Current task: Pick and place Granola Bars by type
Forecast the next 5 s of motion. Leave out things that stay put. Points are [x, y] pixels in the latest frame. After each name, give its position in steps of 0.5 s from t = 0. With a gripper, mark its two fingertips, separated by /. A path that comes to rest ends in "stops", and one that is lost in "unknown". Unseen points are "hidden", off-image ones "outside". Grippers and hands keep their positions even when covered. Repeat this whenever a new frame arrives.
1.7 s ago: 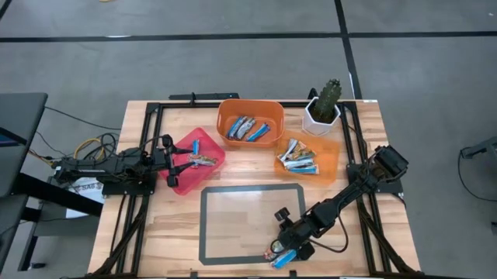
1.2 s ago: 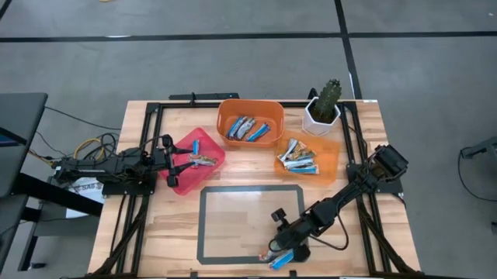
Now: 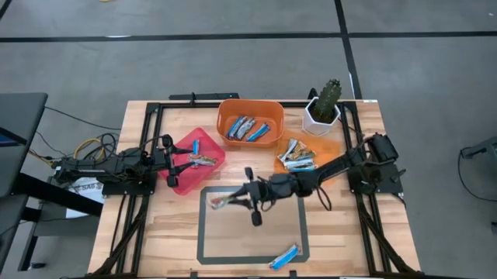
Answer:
silver granola bar: [221, 201] [207, 174] [204, 156] [204, 147] [204, 143] [201, 141] [200, 143] [205, 145] [206, 146] stops
robot's right gripper: [227, 202]/[226, 199] [215, 176]/[215, 173] [212, 160]/[213, 158] [211, 151]/[212, 149] [213, 147]/[214, 146] [212, 145]/[213, 144] [208, 148]/[209, 147] [213, 150]/[214, 149] [213, 152]/[215, 150] [212, 151]/[214, 147] [212, 157]/[214, 152]

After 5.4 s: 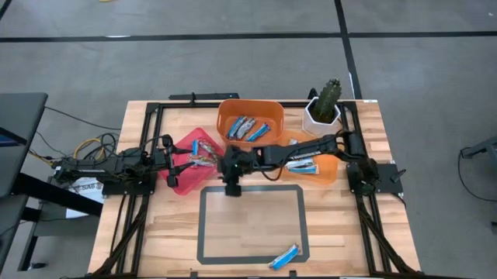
blue granola bar: [284, 257] [284, 257] [284, 257] [284, 257] [284, 257] [284, 257] [284, 257] [284, 257] [283, 258] [280, 259] [268, 259]
robot's right gripper: [217, 178]/[217, 172] [240, 204]/[238, 196] [268, 227]/[261, 214] [287, 242]/[279, 229] [300, 259]/[291, 246] [294, 261]/[286, 248] [290, 263]/[282, 250] [290, 265]/[283, 252] [287, 260]/[284, 253] [284, 258]/[283, 256] [273, 261]/[272, 260]

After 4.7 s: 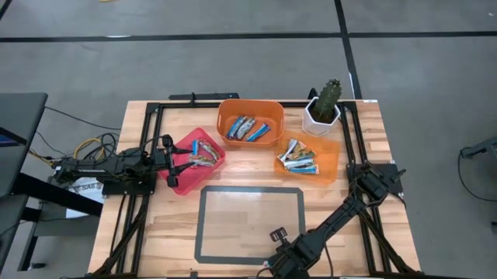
blue granola bar: [279, 259] [261, 259] [237, 229] [214, 200] [205, 175] [206, 154] [206, 132] [199, 135] [196, 145] stops
robot's right gripper: [281, 258]/[281, 257] [264, 258]/[264, 257] [239, 248]/[239, 247] [211, 211]/[211, 210] [201, 169]/[201, 168] [202, 144]/[202, 143] [207, 133]/[207, 132] [202, 141]/[202, 140] [199, 149]/[199, 148] stops

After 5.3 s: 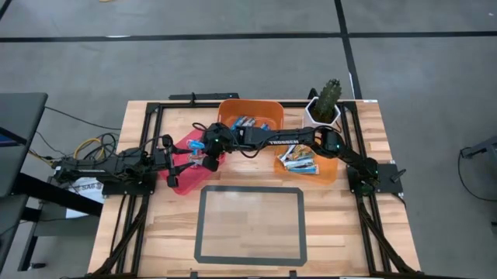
robot's right gripper: [203, 150]/[204, 147] [202, 150]/[204, 147] [202, 151]/[205, 141] [207, 161]/[209, 152] [209, 176]/[209, 176] [218, 188]/[218, 188] [255, 185]/[255, 185] [282, 179]/[282, 179] [293, 178]/[293, 178] [297, 177]/[297, 177] [306, 180]/[306, 180]

